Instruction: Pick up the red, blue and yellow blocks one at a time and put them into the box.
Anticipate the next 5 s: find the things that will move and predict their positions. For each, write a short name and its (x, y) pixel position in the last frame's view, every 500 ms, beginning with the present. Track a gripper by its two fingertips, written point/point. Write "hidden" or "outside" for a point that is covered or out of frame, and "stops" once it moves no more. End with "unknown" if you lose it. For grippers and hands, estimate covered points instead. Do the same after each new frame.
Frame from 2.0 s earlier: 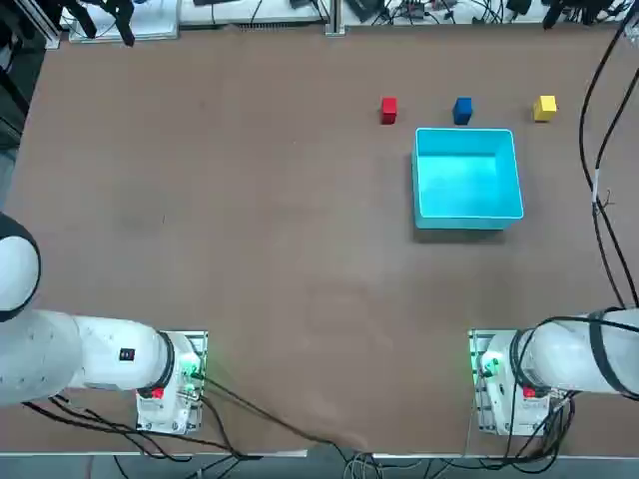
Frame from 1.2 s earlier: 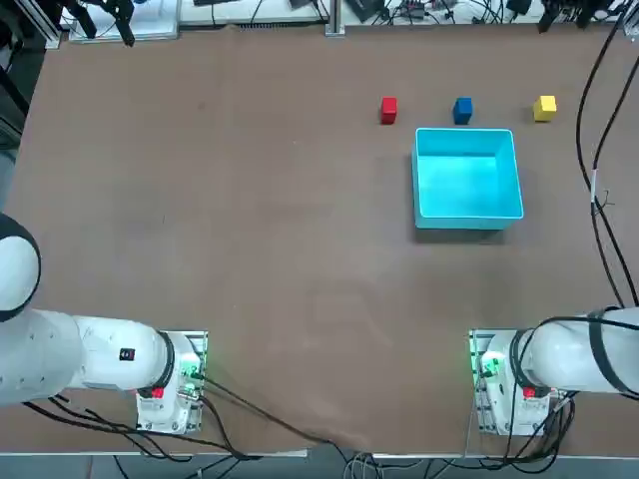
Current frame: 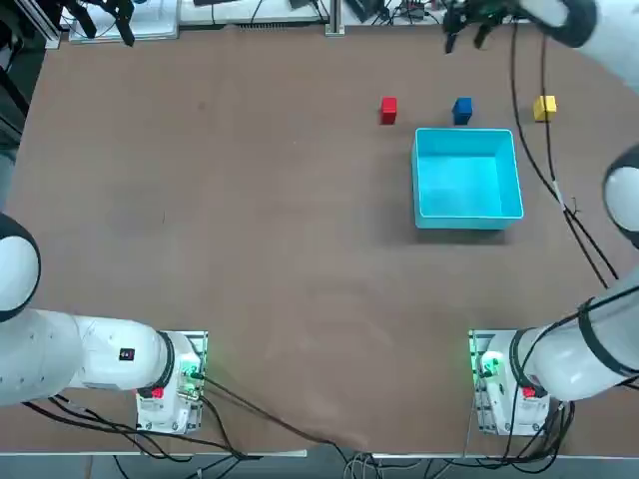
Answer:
red block: (388, 110) (388, 110) (388, 110) (388, 110) (388, 110) (388, 110) (388, 110) (391, 104) (395, 92) (400, 80) (420, 78)
right gripper: (447, 52)/(477, 47) (415, 68)/(442, 68) (397, 84)/(423, 83) (387, 92)/(412, 90) (377, 100)/(401, 98) (376, 106)/(400, 104) (377, 111)/(400, 109) (380, 108)/(402, 106) (384, 96)/(406, 94) (389, 84)/(410, 83) (409, 83)/(432, 81)

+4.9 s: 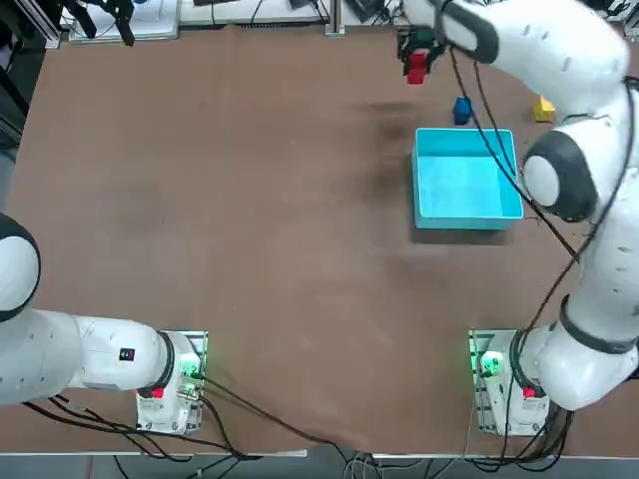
red block: (416, 69) (432, 105) (448, 142) (446, 163) (444, 178) (440, 191) stops
right gripper: (405, 74)/(428, 72) (421, 111)/(444, 109) (436, 148)/(459, 147) (434, 168)/(457, 168) (433, 182)/(455, 182) (430, 179)/(457, 179) (446, 134)/(473, 135) (455, 94)/(483, 95) (452, 84)/(479, 83) (457, 93)/(483, 92) (457, 99)/(482, 97)

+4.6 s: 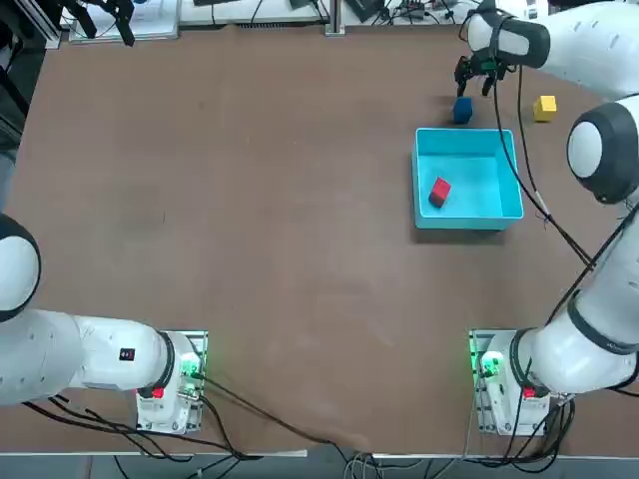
blue block: (462, 111) (462, 111) (462, 111) (464, 106) (466, 102) (472, 93) (483, 88) (472, 131) (463, 164) (460, 170) (457, 170)
right gripper: (459, 96)/(484, 95) (456, 100)/(481, 98) (453, 104)/(478, 102) (455, 103)/(478, 102) (456, 103)/(478, 102) (462, 97)/(483, 96) (471, 91)/(495, 90) (459, 133)/(482, 135) (450, 166)/(473, 169) (447, 170)/(472, 173) (455, 155)/(482, 156)

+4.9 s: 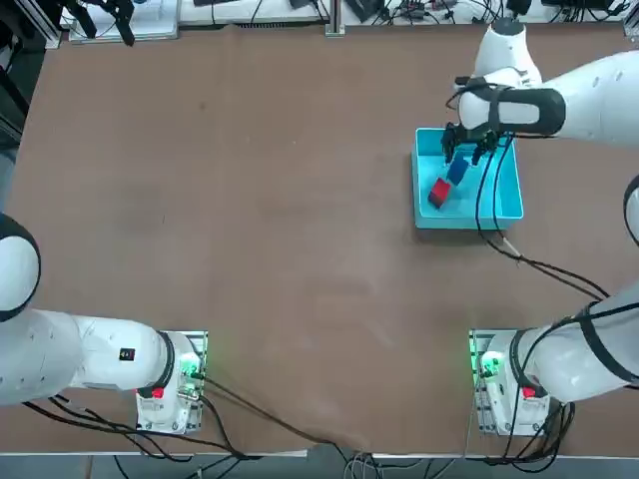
right gripper: (447, 162)/(474, 164) (479, 133)/(506, 135) (510, 105)/(538, 106) (531, 94)/(558, 93) (538, 93)/(565, 91) (540, 96)/(566, 93) (539, 98)/(565, 96) (537, 95)/(562, 94) (537, 97)/(561, 98) (536, 99)/(561, 102) (535, 102)/(559, 106)

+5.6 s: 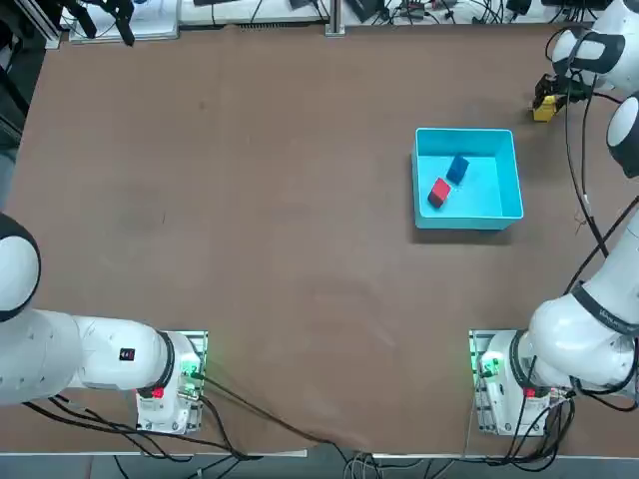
yellow block: (544, 109) (556, 95) (566, 71) (537, 75) (488, 119) (466, 157) (461, 173) (455, 190) stops
right gripper: (534, 108)/(557, 111) (545, 94)/(567, 96) (554, 69)/(579, 71) (524, 71)/(550, 75) (476, 115)/(500, 121) (456, 148)/(479, 155) (451, 155)/(476, 162) (445, 163)/(473, 169) (459, 120)/(489, 125) (475, 79)/(507, 83) (496, 47)/(531, 47)

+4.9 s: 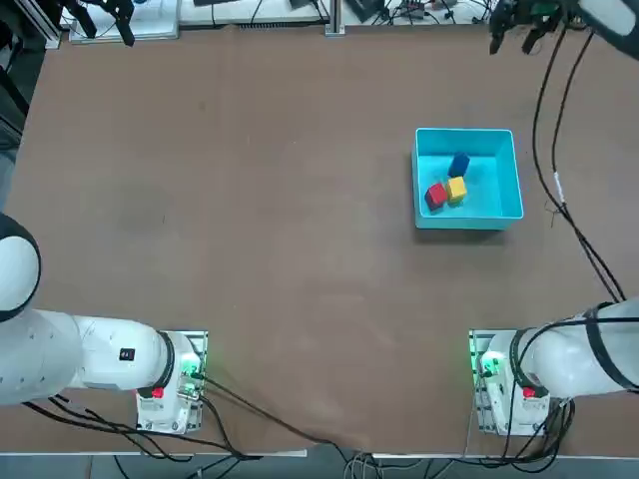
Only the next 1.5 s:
right gripper: (492, 53)/(526, 53) (508, 30)/(544, 31) (520, 25)/(555, 26) (525, 23)/(561, 24)

